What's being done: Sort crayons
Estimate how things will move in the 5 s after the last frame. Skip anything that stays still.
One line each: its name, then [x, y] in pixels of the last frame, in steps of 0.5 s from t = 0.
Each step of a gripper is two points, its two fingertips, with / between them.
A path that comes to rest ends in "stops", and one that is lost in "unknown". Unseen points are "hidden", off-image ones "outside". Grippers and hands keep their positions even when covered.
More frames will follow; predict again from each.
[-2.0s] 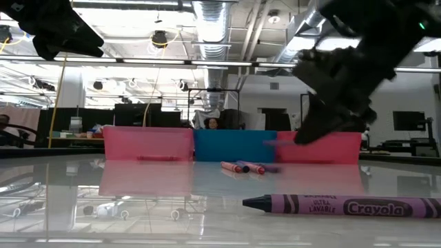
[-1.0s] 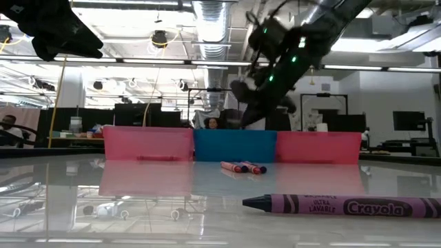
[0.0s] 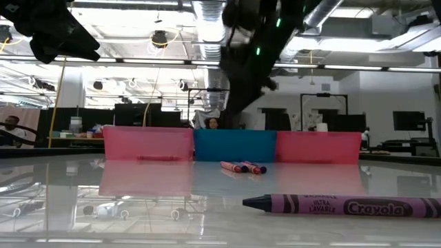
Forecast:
purple crayon: [256, 167] [256, 167] [293, 169] [371, 172] hidden hidden hidden hidden hidden hidden hidden
blue plastic bin: [235, 146] [235, 146] [235, 146] [235, 146] [235, 146] [235, 146] [235, 146] [235, 146] [236, 146] [244, 146] [276, 145]
robot's right gripper: [228, 115]/[234, 115] [243, 126]/[253, 126] [249, 178]/[259, 175] [255, 178]/[256, 177] [244, 113]/[244, 113] [235, 101]/[235, 101] [240, 110]/[241, 110] [237, 111]/[240, 111] [244, 117]/[248, 117] [295, 127]/[298, 129] [308, 123]/[309, 121]

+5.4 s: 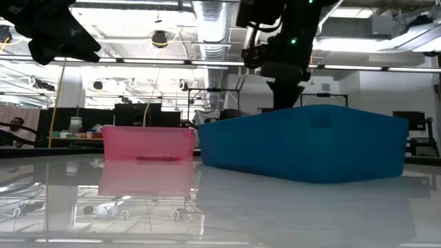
blue plastic bin: [303, 145] [303, 145] [302, 145] [290, 145] [253, 145] [252, 145] [252, 145] [246, 145] [241, 145] stops
robot's left gripper: [101, 54]/[101, 45] [99, 56]/[99, 48] [99, 56]/[99, 48] [98, 59]/[98, 52] [98, 60]/[98, 53] [98, 60]/[98, 53] [97, 66]/[98, 60] stops
robot's right gripper: [277, 123]/[278, 122] [283, 123]/[283, 123] [269, 131]/[269, 131] [250, 149]/[250, 149] [249, 137]/[249, 137] [234, 85]/[234, 85] [257, 140]/[257, 140] [240, 157]/[240, 157] [262, 107]/[262, 107] outside outside

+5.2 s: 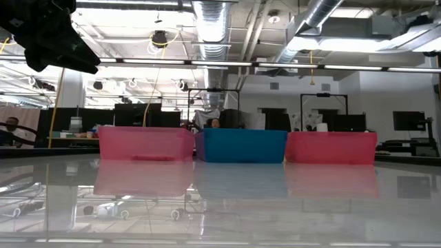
red crayon: hidden hidden hidden hidden hidden hidden [384, 231] [351, 230] stops
blue crayon: hidden hidden hidden hidden hidden hidden [339, 115] [312, 69] [307, 85] [299, 114] hidden
robot's right gripper: outside outside outside outside outside outside [379, 117]/[378, 117] [336, 68]/[336, 68] [323, 83]/[323, 83] [309, 117]/[310, 117] [307, 125]/[310, 124]

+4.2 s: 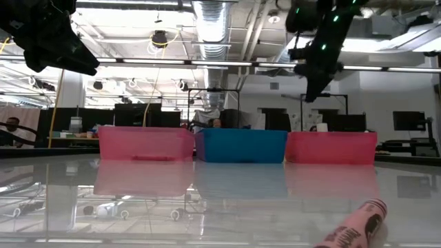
red crayon: [351, 230] [351, 230] [351, 230] [351, 230] [351, 230] [351, 230] [351, 230] [351, 229] [350, 228] [305, 225] [230, 214]
blue crayon: [296, 98] [301, 124] hidden hidden hidden hidden hidden hidden hidden hidden hidden
robot's right gripper: [311, 99]/[311, 99] [312, 124]/[312, 124] [302, 114]/[306, 113] [294, 59]/[293, 65] outside/[289, 17] [359, 108]/[327, 120] [370, 52]/[293, 86] [412, 142]/[320, 151] [389, 227]/[318, 209] [352, 226]/[337, 222] [327, 215]/[326, 215]

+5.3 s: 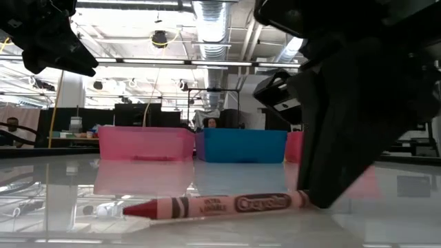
red crayon: [219, 205] [183, 176] [169, 135] [173, 69] [222, 27] [244, 59] [260, 76] [297, 107] [316, 126] [315, 129] [311, 127]
robot's right gripper: [299, 192]/[299, 192] [257, 171]/[257, 171] [228, 138]/[228, 138] [219, 77]/[219, 77] [250, 36]/[250, 36] [267, 60]/[267, 60] [268, 75]/[268, 75] [321, 101]/[321, 101] [339, 126]/[339, 126] [332, 125]/[332, 125] [330, 124]/[330, 124]

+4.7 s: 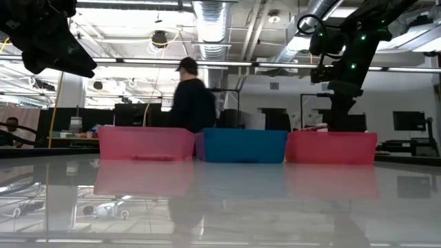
robot's left gripper: [95, 70]/[96, 63] [97, 69]/[98, 63] [101, 62]/[103, 58] [103, 57]/[106, 54] [104, 56]/[106, 53] [104, 55]/[107, 51] [106, 54]/[107, 49] [108, 49]/[109, 42] stops
robot's right gripper: [332, 125]/[332, 125] [330, 124]/[330, 124] [330, 124]/[330, 124] [331, 125]/[331, 125] [333, 126]/[334, 126] [316, 107]/[318, 109] [344, 40]/[341, 52] outside outside outside outside

